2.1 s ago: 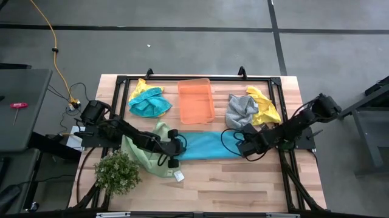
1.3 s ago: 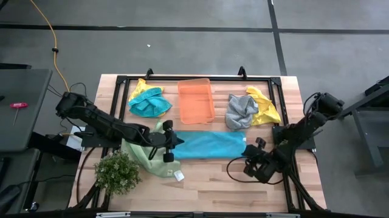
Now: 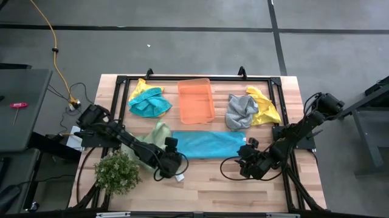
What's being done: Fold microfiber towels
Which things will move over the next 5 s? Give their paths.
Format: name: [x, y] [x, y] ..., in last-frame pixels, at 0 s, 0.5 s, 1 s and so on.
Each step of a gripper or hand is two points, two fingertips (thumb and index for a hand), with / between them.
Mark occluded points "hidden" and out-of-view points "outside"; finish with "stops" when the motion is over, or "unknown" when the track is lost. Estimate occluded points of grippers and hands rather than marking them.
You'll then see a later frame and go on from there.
robot's left gripper: [178, 153]/[177, 159] [174, 153]/[173, 158] [174, 154]/[174, 157] [174, 155]/[174, 156] [174, 156]/[174, 156] [175, 156]/[175, 156] [179, 142]/[179, 142] [178, 139]/[178, 139] [178, 137]/[178, 138] [171, 129]/[171, 134] [187, 141]/[187, 147]
robot's right gripper: [235, 161]/[237, 153] [234, 160]/[237, 152] [243, 161]/[245, 153] [243, 160]/[244, 151] [244, 155]/[245, 155] [249, 161]/[249, 161] [249, 148]/[249, 148] [250, 145]/[250, 144] [250, 143]/[250, 143] [253, 139]/[259, 133] [250, 149]/[256, 145]

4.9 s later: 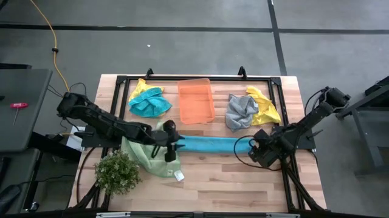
blue microfiber towel: [214, 144] [214, 144] [215, 144] [220, 142] [217, 142] [210, 143] [206, 144] stops
robot's left gripper: [184, 139]/[185, 145] [187, 141]/[187, 147] [187, 140]/[187, 146] [187, 139]/[187, 146] [185, 144]/[185, 150] [185, 148]/[185, 151] [188, 148]/[188, 148] stops
robot's right gripper: [251, 148]/[258, 143] [245, 148]/[251, 145] [245, 146]/[248, 144] [256, 136]/[256, 136] [238, 139]/[238, 139] [222, 142]/[222, 142] [209, 144]/[209, 144] [199, 144]/[199, 144] [197, 145]/[198, 145] [193, 143]/[197, 137] [211, 147]/[213, 138]

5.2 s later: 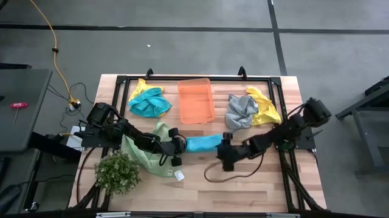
blue microfiber towel: [204, 144] [203, 144] [203, 144] [201, 136] [197, 115] [194, 93] [192, 87] [191, 90] [191, 92] [192, 93] [193, 94]
robot's left gripper: [188, 147]/[188, 147] [188, 147]/[188, 147] [188, 147]/[188, 147] [185, 148]/[185, 148] [175, 149]/[175, 149] [168, 137]/[168, 137] stops
robot's right gripper: [215, 156]/[215, 147] [210, 155]/[209, 146] [211, 151]/[211, 147] [212, 148]/[212, 148] [208, 145]/[208, 145] [197, 95]/[197, 95] [198, 78]/[198, 77] [195, 87]/[195, 87] [205, 90]/[205, 90] [203, 94]/[203, 94] [206, 99]/[205, 93]

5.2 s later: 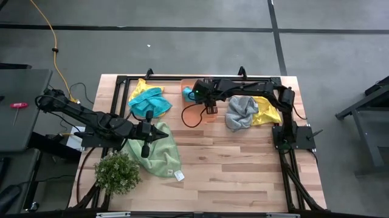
blue microfiber towel: [194, 94] [196, 94] [201, 95] [202, 96] [203, 96] [203, 96] [202, 96] [202, 96] [206, 96] [210, 96] [214, 97]
orange plastic container: [199, 101] [199, 101] [202, 99] [204, 99] [204, 99] [204, 100] [204, 100] [204, 100] [207, 100] [210, 101] [212, 101]
robot's left gripper: [169, 136]/[169, 136] [169, 136]/[169, 136] [169, 136]/[169, 136] [169, 134]/[169, 134] [169, 134]/[169, 134] [169, 134]/[169, 134] [169, 124]/[169, 124] [182, 112]/[182, 112] [197, 117]/[197, 117] stops
robot's right gripper: [207, 101]/[207, 94] [206, 92]/[206, 91] [211, 96]/[211, 95] [198, 93]/[198, 93] [195, 97]/[195, 97] [205, 108]/[205, 108] [213, 103]/[213, 103] [208, 105]/[208, 105] [206, 95]/[206, 95] [207, 102]/[207, 102] [209, 112]/[209, 112]

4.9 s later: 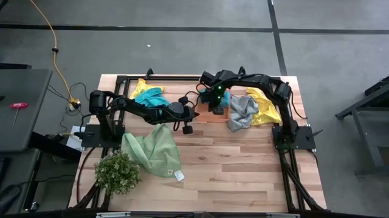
blue microfiber towel: [214, 97] [212, 95] [210, 92] [207, 91] [204, 91] [196, 88] [196, 87] [201, 90] [203, 93] stops
orange plastic container: [213, 101] [211, 100] [210, 99] [209, 98] [207, 97] [204, 96] [204, 97] [205, 100] [204, 102] stops
human hand: outside outside [232, 214]/[228, 203] [232, 215]/[228, 206] [233, 216]/[228, 210] [228, 216]/[224, 209] [228, 216]/[224, 208] [228, 215]/[223, 207] [225, 214]/[220, 205] [220, 216]/[215, 211] [221, 217]/[217, 212]
robot's left gripper: [198, 115]/[198, 115] [198, 115]/[198, 115] [198, 116]/[198, 116] [198, 117]/[198, 117] [198, 117]/[198, 117] [198, 117]/[198, 117] [198, 119]/[198, 119] [190, 117]/[190, 117] [181, 112]/[181, 112] [179, 114]/[179, 114] [178, 115]/[178, 115]
robot's right gripper: [209, 112]/[209, 112] [209, 103]/[209, 103] [210, 91]/[210, 91] [205, 92]/[205, 92] [210, 102]/[210, 102] [204, 93]/[204, 93] [206, 93]/[206, 93] [208, 95]/[208, 95] [200, 85]/[200, 85] [197, 93]/[197, 93] [195, 100]/[195, 100]

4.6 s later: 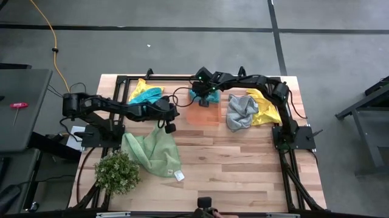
human hand: [219, 217]/[214, 213] [222, 217]/[217, 212] [224, 216]/[220, 210] [222, 214]/[217, 205] [225, 217]/[220, 211] outside outside outside outside outside outside
robot's left gripper: [179, 114]/[179, 114] [179, 114]/[179, 114] [179, 114]/[179, 114] [180, 114]/[180, 114] [180, 114]/[180, 114] [181, 113]/[181, 113] [174, 112]/[174, 112] [160, 118]/[163, 122] [160, 130]/[163, 135] [162, 123]/[166, 129] [153, 117]/[158, 121]
robot's right gripper: [197, 95]/[197, 95] [194, 99]/[194, 99] [202, 93]/[202, 93] [200, 91]/[200, 91] [203, 93]/[203, 93] [205, 97]/[205, 97] [206, 98]/[206, 98] [215, 114]/[215, 114] stops

